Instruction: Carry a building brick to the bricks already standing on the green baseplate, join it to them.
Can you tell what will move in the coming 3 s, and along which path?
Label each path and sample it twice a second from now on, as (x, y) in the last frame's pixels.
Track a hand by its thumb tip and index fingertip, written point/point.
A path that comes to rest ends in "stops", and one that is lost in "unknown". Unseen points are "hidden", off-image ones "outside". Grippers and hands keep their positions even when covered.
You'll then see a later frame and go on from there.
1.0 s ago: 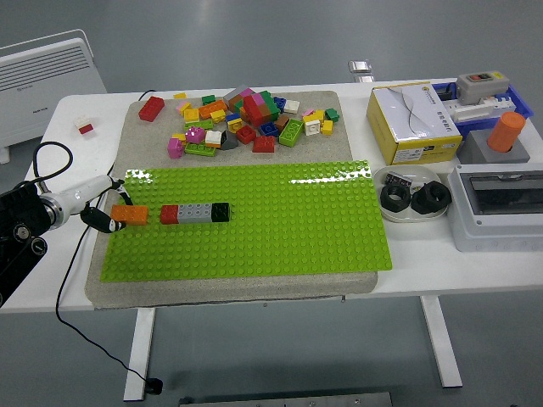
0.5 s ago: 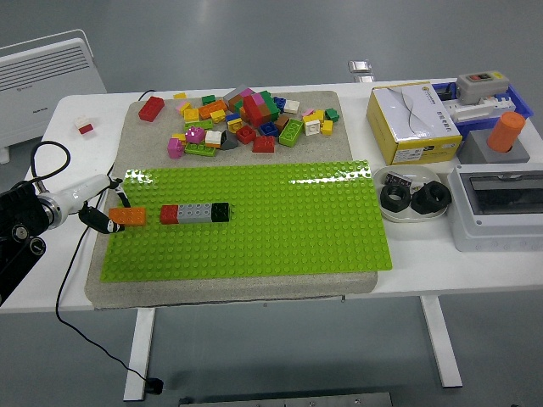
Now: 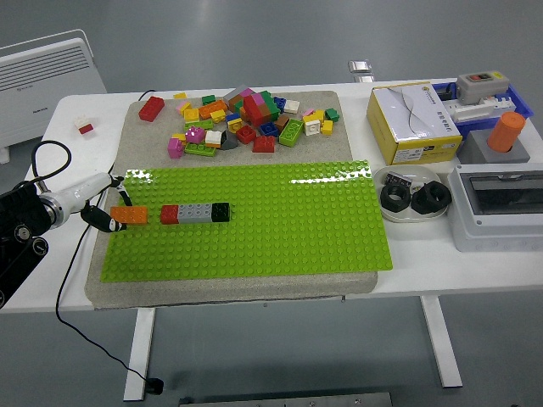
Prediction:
orange building brick: (129, 215) (130, 214) (131, 209) (133, 204) (143, 191) (165, 187) (177, 187)
black and white robot hand: (126, 226)/(131, 206) (126, 226)/(132, 205) (128, 220)/(133, 200) (130, 215)/(136, 195) (140, 203)/(145, 183) (163, 198)/(167, 178) (175, 198)/(179, 177)

